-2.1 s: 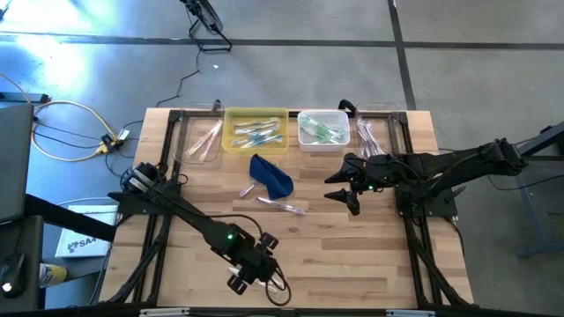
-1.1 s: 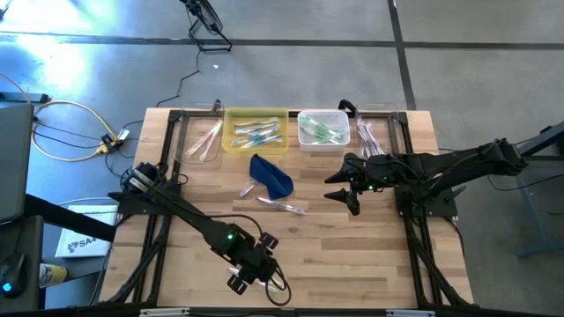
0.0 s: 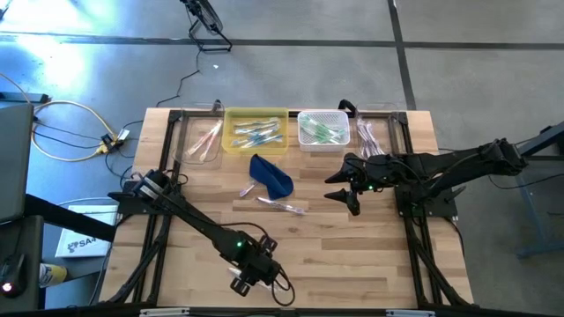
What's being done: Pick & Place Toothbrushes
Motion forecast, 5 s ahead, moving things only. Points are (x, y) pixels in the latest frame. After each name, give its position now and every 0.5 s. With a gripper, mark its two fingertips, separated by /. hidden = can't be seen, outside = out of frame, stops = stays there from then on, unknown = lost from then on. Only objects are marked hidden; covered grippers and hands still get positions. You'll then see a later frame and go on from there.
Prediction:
wrapped orange toothbrush: hidden hidden hidden hidden hidden hidden hidden hidden (259, 195) (226, 156) (207, 125)
robot's left gripper: (264, 266)/(257, 276) (262, 266)/(256, 276) (263, 267)/(257, 277) (264, 267)/(258, 277) (265, 268)/(260, 277) (263, 271)/(262, 273) (264, 273)/(264, 273) (268, 254)/(268, 254) (272, 204)/(272, 204) (244, 144)/(244, 144) (211, 120)/(211, 120)
robot's right gripper: (324, 195)/(325, 182) (324, 195)/(325, 182) (324, 195)/(325, 182) (324, 195)/(325, 182) (324, 195)/(325, 182) (324, 195)/(325, 182) (324, 195)/(325, 183) (326, 196)/(327, 184) (331, 204)/(330, 191) (332, 204)/(331, 191) (331, 198)/(332, 185)

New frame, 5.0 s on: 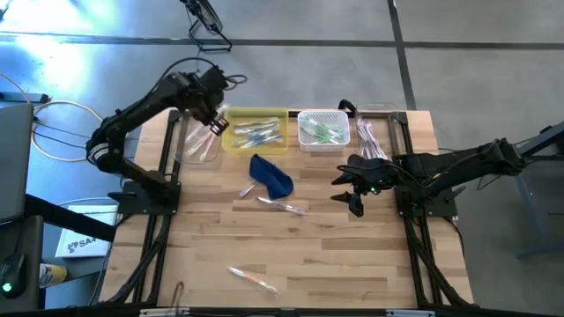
wrapped orange toothbrush: (206, 123) (205, 129) (202, 133) (202, 137) stops
robot's left gripper: (210, 119)/(210, 119) (207, 126)/(207, 126) (201, 128)/(201, 128) (200, 127)/(204, 129) (205, 119)/(210, 122) (205, 117)/(210, 120) (206, 118)/(211, 121) (222, 121)/(226, 125) (257, 140)/(259, 146) (280, 176)/(280, 183) (283, 198)/(283, 205)

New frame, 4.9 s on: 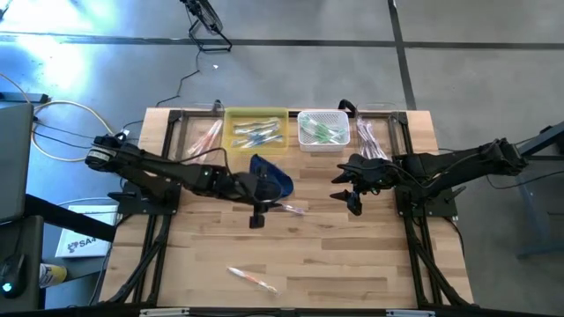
robot's left gripper: (282, 196)/(282, 204) (283, 198)/(283, 205) (287, 204)/(286, 211) (275, 237)/(272, 245) (263, 255)/(259, 262) (261, 257)/(258, 263) (262, 258)/(258, 264) (262, 258)/(259, 265) (257, 256)/(252, 264) (259, 255)/(252, 267) (260, 256)/(252, 268)

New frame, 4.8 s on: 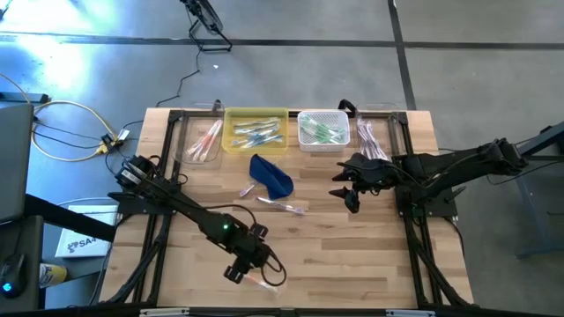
wrapped orange and white toothbrush: (253, 280) (253, 280) (253, 280) (253, 280) (253, 280) (252, 280) (252, 280) hidden hidden hidden (207, 142)
robot's left gripper: (259, 255)/(252, 267) (256, 263)/(247, 275) (251, 273)/(242, 284) (252, 272)/(244, 284) (252, 275)/(246, 285) (251, 277)/(249, 281) (251, 277)/(251, 279) (270, 249)/(270, 250) (290, 218)/(290, 219) (251, 159)/(252, 161) (207, 123)/(208, 124)

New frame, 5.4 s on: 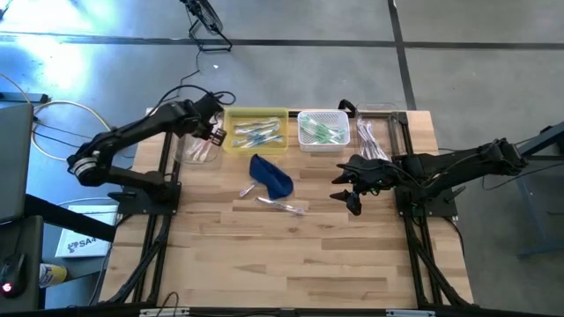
robot's left gripper: (202, 128)/(204, 129) (198, 134)/(200, 134) (196, 132)/(203, 134) (195, 126)/(205, 129) (197, 127)/(206, 130) (213, 127)/(221, 134) (250, 146)/(255, 157) (258, 159)/(262, 171) (258, 159)/(262, 170) (258, 160)/(262, 171) (261, 166)/(264, 177)

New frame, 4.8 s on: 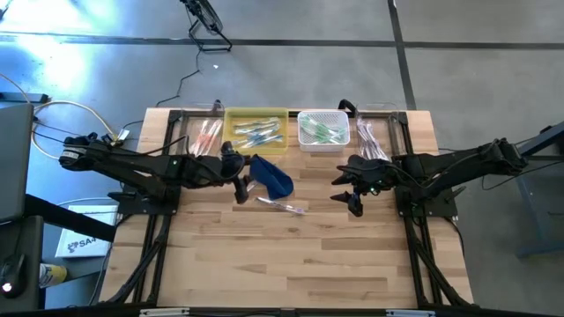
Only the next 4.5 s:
robot's left gripper: (259, 161)/(263, 172) (264, 171)/(266, 182) (264, 172)/(267, 183) (264, 172)/(268, 182) (264, 173)/(267, 184) (265, 177)/(267, 188) (249, 181)/(252, 191) (246, 175)/(249, 182) (244, 183)/(247, 189) (245, 183)/(248, 189)

